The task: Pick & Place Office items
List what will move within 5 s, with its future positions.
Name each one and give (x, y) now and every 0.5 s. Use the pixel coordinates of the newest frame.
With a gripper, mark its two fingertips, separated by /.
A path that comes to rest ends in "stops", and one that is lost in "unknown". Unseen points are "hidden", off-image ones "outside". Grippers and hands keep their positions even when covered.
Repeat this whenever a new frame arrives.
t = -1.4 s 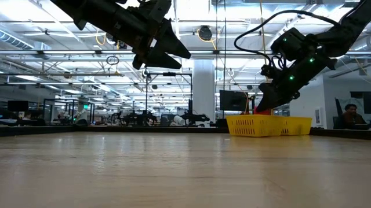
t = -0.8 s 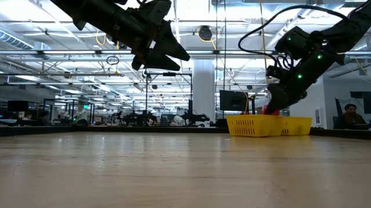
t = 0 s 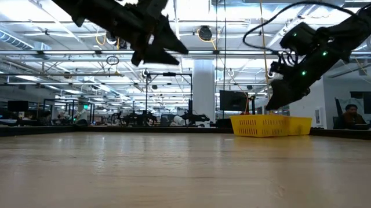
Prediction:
robot's left gripper: (180, 65)/(189, 56) (144, 41)/(145, 28) (109, 28)/(100, 11) (94, 51)/(83, 39) stops
robot's right gripper: (271, 108)/(278, 108) (267, 55)/(270, 63) (297, 18)/(292, 31) (288, 46)/(285, 57) (286, 57)/(280, 67) (287, 68)/(282, 75) stops

